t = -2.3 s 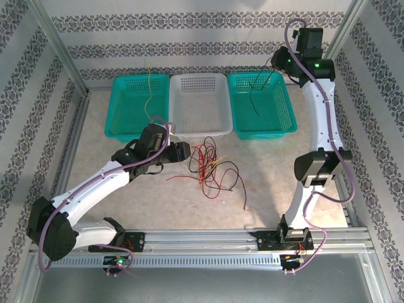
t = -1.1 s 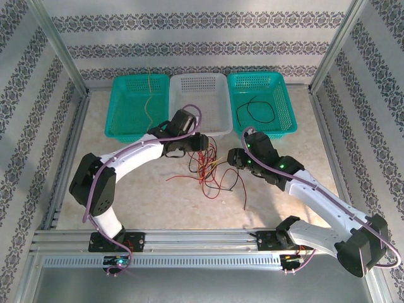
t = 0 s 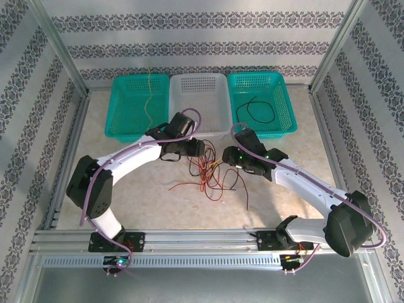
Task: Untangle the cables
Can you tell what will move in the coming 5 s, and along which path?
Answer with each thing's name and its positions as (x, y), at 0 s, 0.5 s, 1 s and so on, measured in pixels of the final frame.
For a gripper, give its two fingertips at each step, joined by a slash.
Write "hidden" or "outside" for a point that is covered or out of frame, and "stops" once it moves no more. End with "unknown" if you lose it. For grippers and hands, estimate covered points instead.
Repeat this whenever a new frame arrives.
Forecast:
red cable: (228, 187) (228, 186) (225, 175) (225, 152) (237, 127) (243, 109) (232, 115) (220, 121) (209, 127) (205, 116) (196, 86)
robot's left gripper: (194, 150)/(202, 150) (191, 161)/(205, 162) (193, 168)/(206, 169) (192, 170)/(202, 171) (186, 167)/(199, 168) (185, 131)/(198, 138) (217, 128)/(225, 138) (223, 126)/(227, 131) (224, 125)/(224, 125) (217, 117)/(217, 117) (204, 74)/(204, 74)
robot's right gripper: (226, 155)/(234, 158) (220, 177)/(224, 179) (215, 166)/(215, 166) (225, 132)/(225, 132) (253, 96)/(253, 96) (246, 99)/(246, 99) (234, 99)/(234, 99) (227, 99)/(227, 99) (229, 106)/(229, 106) (234, 116)/(241, 119) (237, 138)/(245, 141)

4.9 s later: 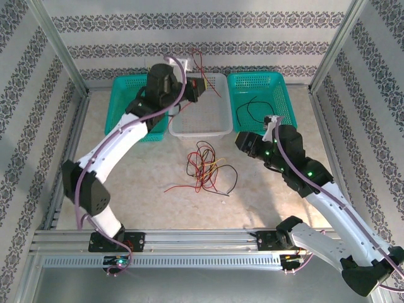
red cable: (196, 84) (199, 97) (202, 109) stops
black cable: (206, 158) (206, 158) (206, 158) (206, 158) (206, 158) (206, 158) (206, 158) (206, 158) (206, 158) (206, 155) (210, 144)
robot's left gripper: (205, 82)/(205, 82) (209, 67)/(209, 67) (202, 75)/(213, 75) (190, 98)/(200, 98) (182, 156)/(191, 156) (185, 158)/(193, 158) (185, 156)/(194, 156) (183, 157)/(191, 157) (183, 159)/(191, 158) (192, 164)/(195, 163) (193, 163)/(193, 163)
robot's right gripper: (237, 136)/(245, 139) (236, 143)/(245, 146) (235, 145)/(243, 148) (229, 153)/(243, 157) (214, 157)/(225, 160) (208, 155)/(217, 157) (209, 156)/(217, 158) (196, 148)/(201, 148) (197, 153)/(197, 153) (198, 149)/(198, 149) (205, 134)/(206, 134)

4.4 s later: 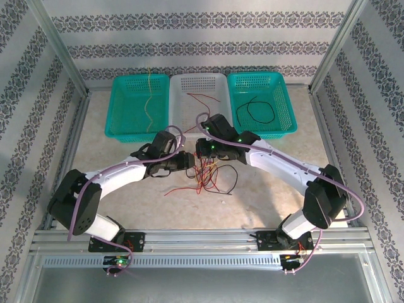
black cable: (206, 158) (209, 146) (213, 137) (231, 122) (254, 98) (260, 94) (257, 104) (255, 110) stops
red cable: (202, 165) (202, 165) (202, 165) (202, 165) (202, 165) (202, 165) (202, 165) (202, 165) (203, 165) (207, 162) (209, 159)
red cable: (194, 183) (194, 183) (194, 183) (194, 183) (194, 183) (194, 183) (194, 183) (194, 183) (197, 182) (210, 180) (211, 179)
black cable: (221, 177) (221, 177) (221, 177) (221, 177) (221, 177) (221, 177) (221, 177) (221, 177) (222, 175) (225, 166) (225, 165)
robot's left gripper: (190, 163)/(195, 162) (193, 163)/(193, 163) (193, 163)/(193, 163) (192, 157)/(192, 157) (191, 156)/(191, 156) (187, 154)/(193, 154) (183, 154)/(194, 152) (185, 160)/(196, 158) (189, 160)/(194, 159) (191, 159)/(191, 159) (191, 162)/(191, 162)
robot's right gripper: (198, 150)/(198, 150) (203, 139)/(203, 139) (213, 126)/(213, 126) (231, 111)/(231, 111) (264, 72)/(265, 72) (264, 74)/(269, 77) (254, 100)/(261, 104) (216, 157)/(225, 159) (208, 154)/(215, 156) stops

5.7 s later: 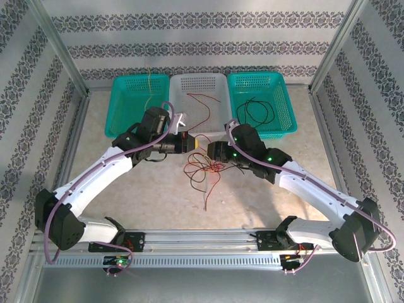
red cable: (211, 155) (205, 141) (198, 130) (202, 127) (203, 122) (205, 118) (206, 109) (210, 91) (207, 84) (207, 70) (208, 76)
red cable: (204, 167) (197, 159) (189, 153) (189, 154) (190, 148) (191, 146) (199, 144) (215, 141) (218, 141) stops
red cable: (212, 177) (206, 167) (199, 162) (197, 169) (195, 164) (201, 163) (208, 162) (216, 158) stops
black cable: (224, 164) (214, 161) (202, 159) (199, 162) (200, 158) (203, 156) (208, 153) (216, 148) (219, 149) stops
black cable: (199, 172) (212, 182) (232, 194) stops
yellow cable: (205, 164) (198, 157) (193, 155) (195, 162) (197, 160) (199, 161) (203, 160) (210, 157) (213, 156) stops
robot's left gripper: (197, 144)/(197, 144) (191, 128)/(191, 128) (179, 108)/(179, 108) (182, 105)/(182, 105) (185, 99)/(185, 99) (185, 96)/(185, 96) (186, 88)/(186, 88) (177, 65)/(177, 65) (176, 64)/(176, 64) (185, 56)/(185, 56) (187, 57)/(191, 55)
robot's right gripper: (209, 148)/(219, 149) (208, 157)/(216, 158) (217, 172)/(226, 174) (210, 151)/(221, 151) (202, 151)/(211, 152) (206, 156)/(216, 155) (209, 138)/(220, 138) (217, 161)/(221, 162) (227, 157)/(238, 159) (241, 166)/(253, 168) (242, 167)/(254, 170)

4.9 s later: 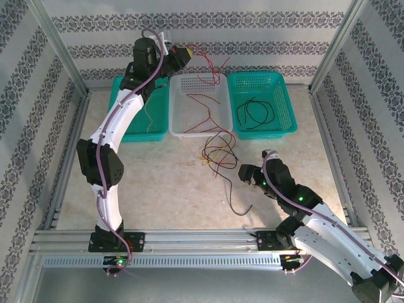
red cable: (209, 67) (202, 113) (201, 119) stops
red cable: (219, 142) (219, 142) (219, 142) (219, 142) (217, 142) (210, 147) (213, 162) (220, 174) (225, 175) stops
red cable: (218, 159) (218, 159) (218, 159) (218, 159) (217, 159) (211, 164) (215, 182) (221, 188) stops
black cable: (220, 151) (220, 151) (220, 151) (220, 151) (220, 152) (218, 156) (215, 168) stops
yellow cable: (213, 156) (213, 156) (213, 156) (213, 156) (211, 156) (206, 156) stops
robot's left gripper: (189, 53)/(189, 53) (178, 106)/(193, 99) (164, 102)/(175, 100) (164, 128)/(169, 127) (166, 128)/(171, 127) (167, 128)/(171, 128) (171, 134)/(174, 134) (177, 144)/(183, 143) (188, 158)/(198, 158) (187, 162)/(198, 162) (187, 164)/(198, 164)
robot's right gripper: (242, 168)/(254, 170) (241, 159)/(254, 162) (229, 138)/(240, 140) (226, 138)/(236, 138) (224, 136)/(234, 135) (214, 150)/(214, 150) (221, 173)/(221, 173) (221, 168)/(237, 168) (248, 127)/(260, 132) (234, 163)/(244, 164) (233, 174)/(234, 174)

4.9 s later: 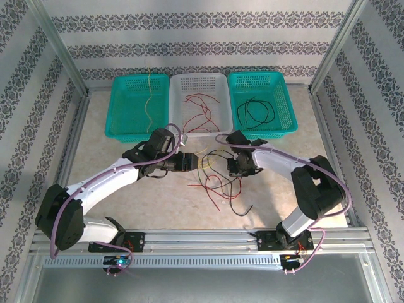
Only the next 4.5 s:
red cable: (225, 175) (221, 162) (225, 136) (241, 99) (240, 82) (230, 73) (205, 113) stops
robot's left gripper: (187, 163)/(198, 164) (192, 167)/(203, 167) (204, 160)/(215, 161) (197, 157)/(209, 159) (171, 131)/(187, 133) (166, 135)/(182, 135) (165, 139)/(181, 139) (171, 145)/(186, 145) (176, 148)/(190, 148) (176, 149)/(190, 149)
robot's right gripper: (233, 173)/(237, 173) (220, 152)/(220, 152) (222, 122)/(222, 122) (268, 73)/(268, 73) (280, 64)/(280, 64) (237, 50)/(237, 50) (211, 84)/(221, 89) (224, 144)/(234, 145) (223, 164)/(234, 164) (222, 163)/(232, 161)

